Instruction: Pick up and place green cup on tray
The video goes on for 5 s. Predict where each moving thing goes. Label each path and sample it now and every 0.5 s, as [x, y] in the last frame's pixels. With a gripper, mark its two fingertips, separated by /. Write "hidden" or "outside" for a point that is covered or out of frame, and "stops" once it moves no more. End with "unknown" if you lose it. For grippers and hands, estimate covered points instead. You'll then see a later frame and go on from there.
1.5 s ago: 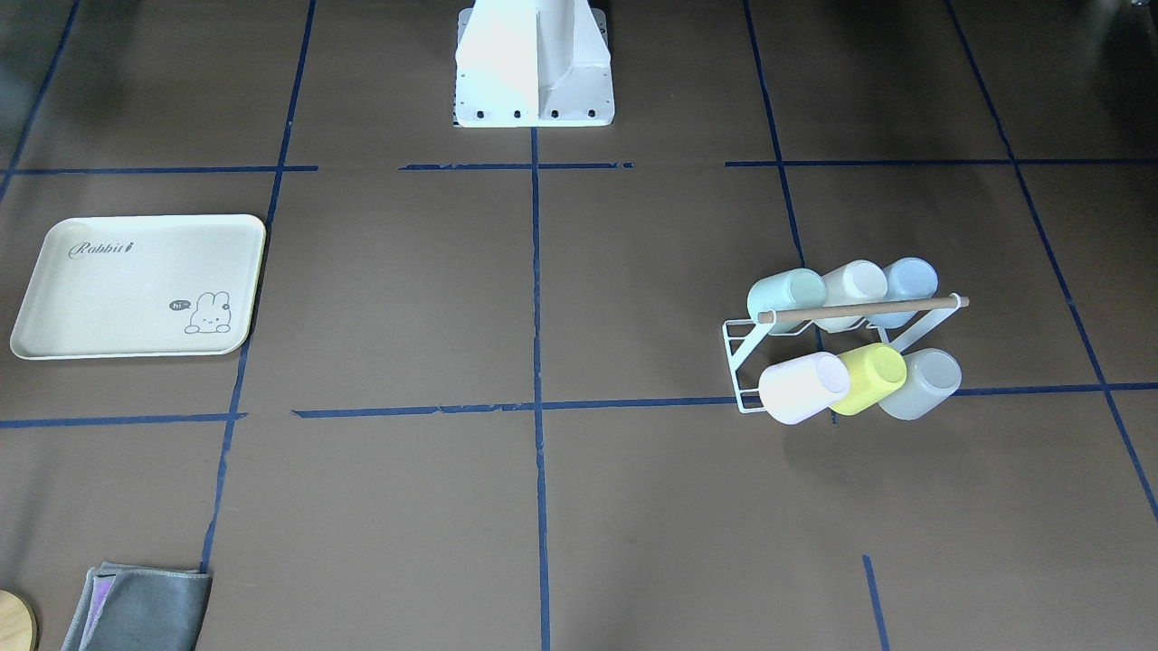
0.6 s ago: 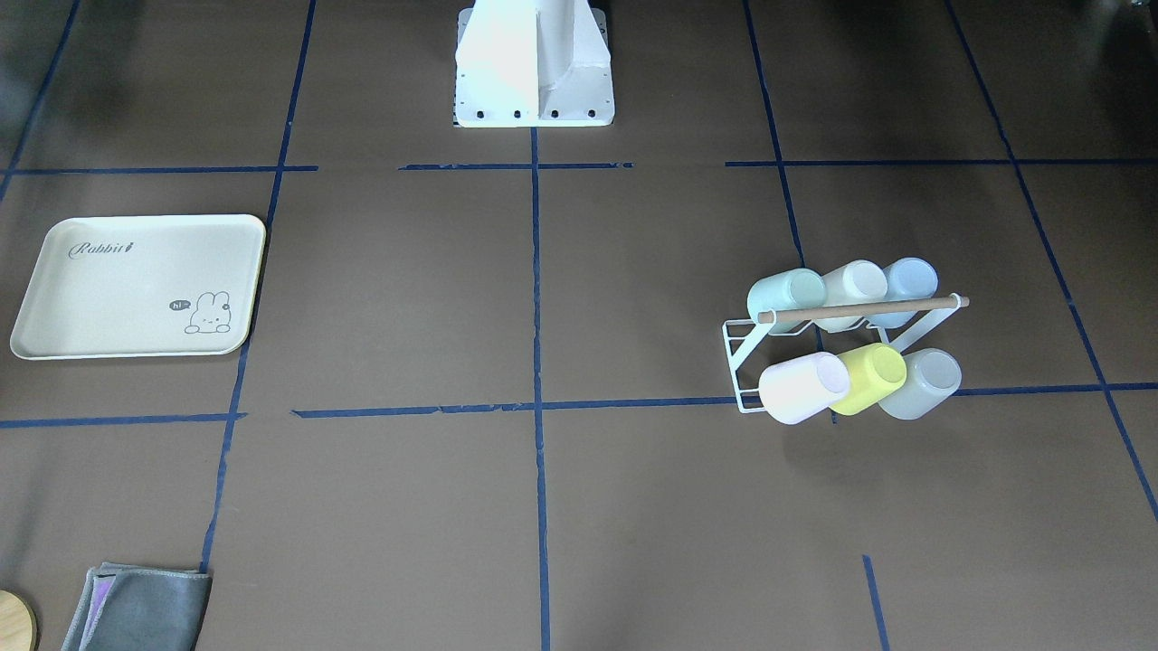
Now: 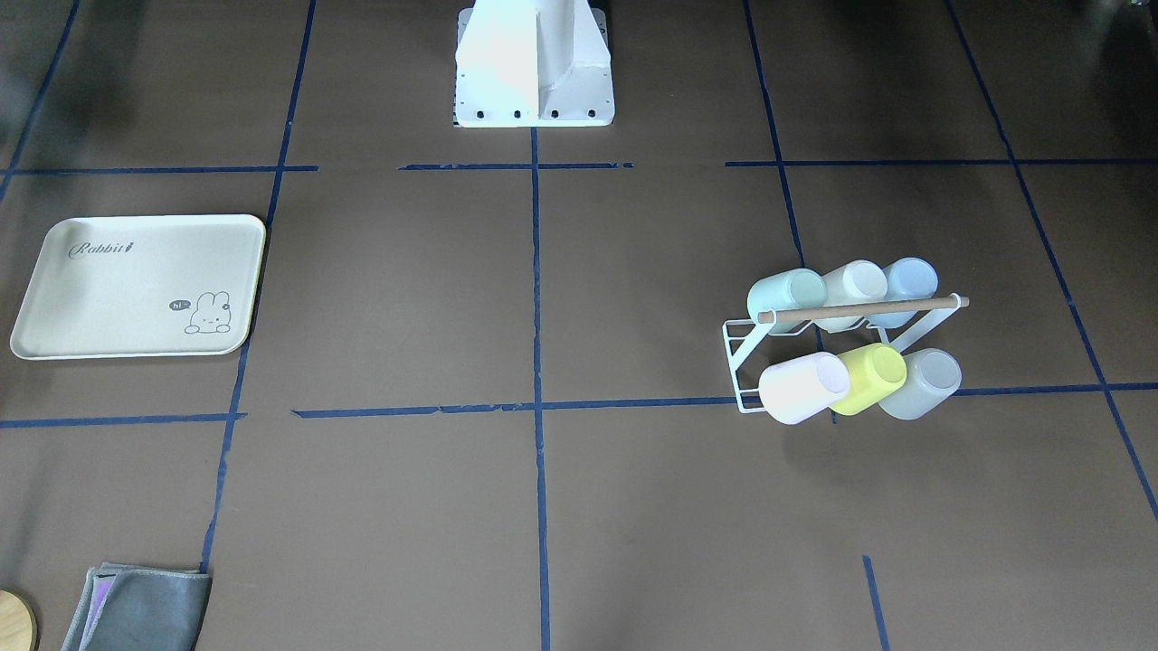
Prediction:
white rabbit tray: [141, 286] [141, 286] [141, 286] [143, 286] [152, 285] [173, 285] [200, 286] [299, 313] [376, 317] [443, 310] [509, 303]
robot's right gripper: outside [24, 287]/outside [48, 286]/[8, 294] [49, 286]/[19, 291] [36, 287]/[31, 288] [46, 285]/[43, 286] [75, 293]/[72, 294] [160, 320]/[158, 321] [328, 337]/[325, 337] [417, 315]/[415, 316] [431, 305]/[428, 305]

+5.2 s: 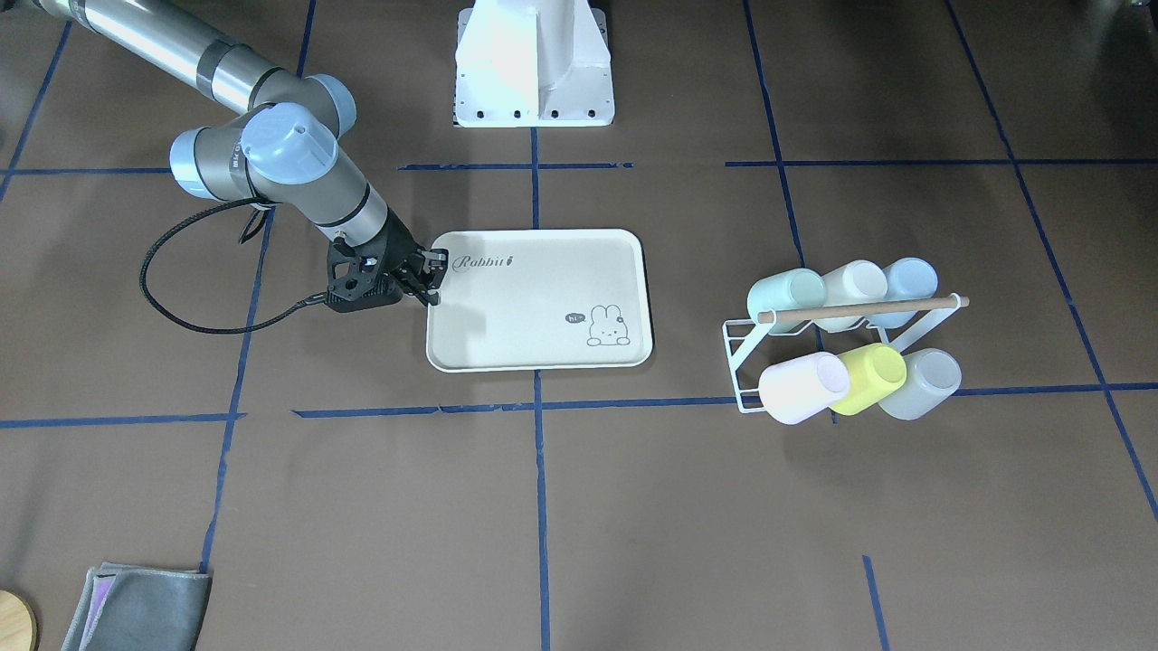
robot's left gripper: outside outside outside outside outside outside outside outside outside outside outside/[1074, 254]
robot's right gripper: [430, 304]/[427, 305] [423, 305]/[420, 305] [430, 307]/[410, 310] [428, 297]/[369, 304] [333, 307]/[260, 315] [131, 315]/[36, 332] outside outside outside stops

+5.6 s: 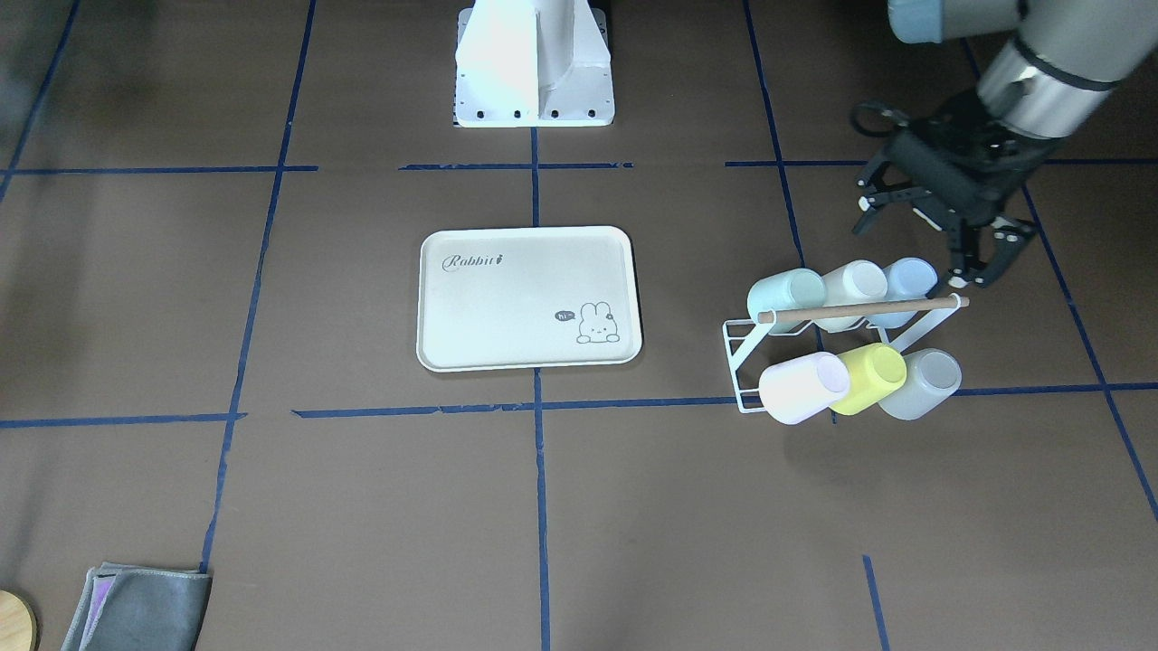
robot's left gripper: [930, 296]/[863, 237] [887, 272]/[855, 221] [854, 244]/[855, 198] [802, 230]/[823, 188] [779, 245]/[808, 204] [771, 276]/[799, 234] [764, 308]/[791, 267] [770, 322]/[796, 281] [771, 328]/[797, 287] [770, 331]/[795, 291] [780, 332]/[798, 302]

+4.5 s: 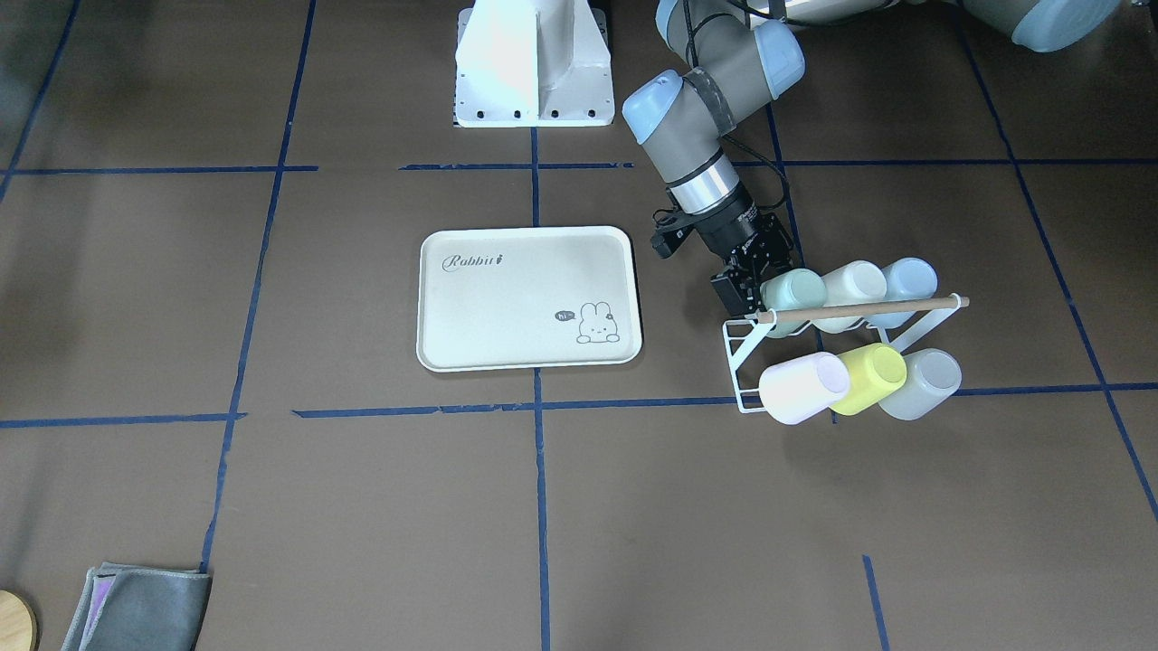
mint green cup: [787, 300] [797, 300] [806, 281] [815, 248] [823, 215] [785, 196] [732, 180] [671, 186] [608, 196] [558, 211] [549, 238]
robot's left gripper: [770, 331]/[795, 291] [780, 332]/[798, 302] [789, 326]/[806, 298] [803, 291]/[819, 263] [804, 245]/[816, 220] [776, 221]/[774, 199] [721, 206]/[699, 187] [673, 185]/[628, 163] [603, 213]/[552, 178] [577, 246]/[535, 200] [578, 289]/[542, 247]

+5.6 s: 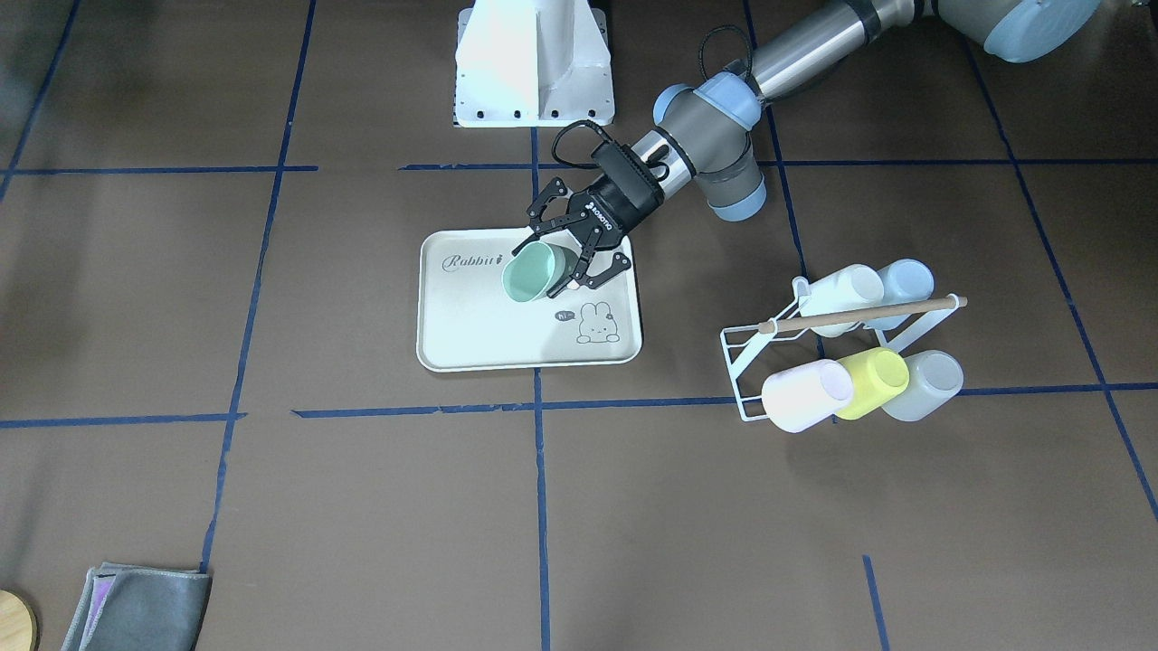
mint green cup: [537, 271] [523, 278] [521, 285] [527, 294] [532, 302] stops
robot's left gripper: [545, 297]/[514, 261] [523, 305]/[493, 268] [537, 317]/[501, 276] [547, 321]/[510, 280] [550, 322]/[513, 280] [554, 322]/[512, 275] [555, 316]/[508, 264] [592, 312]/[536, 255] [657, 313]/[600, 262] [756, 303]/[697, 258] [935, 318]/[856, 271]

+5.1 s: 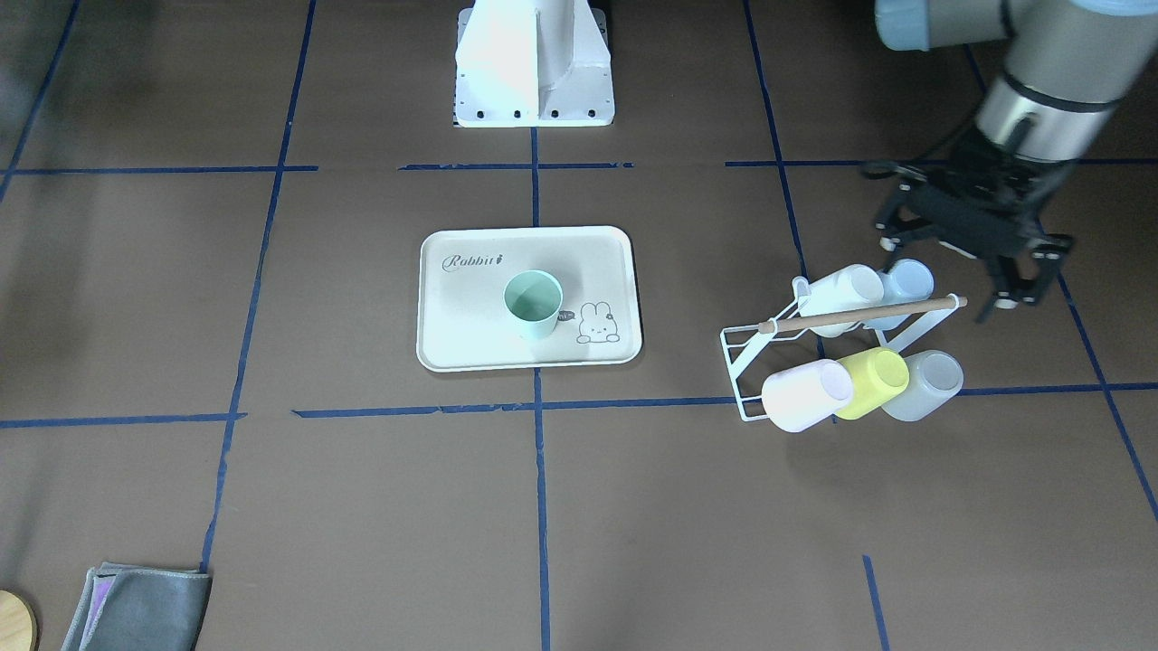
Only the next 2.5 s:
robot's left gripper: [969, 320]/[885, 274] outside/[1148, 290] outside outside outside outside

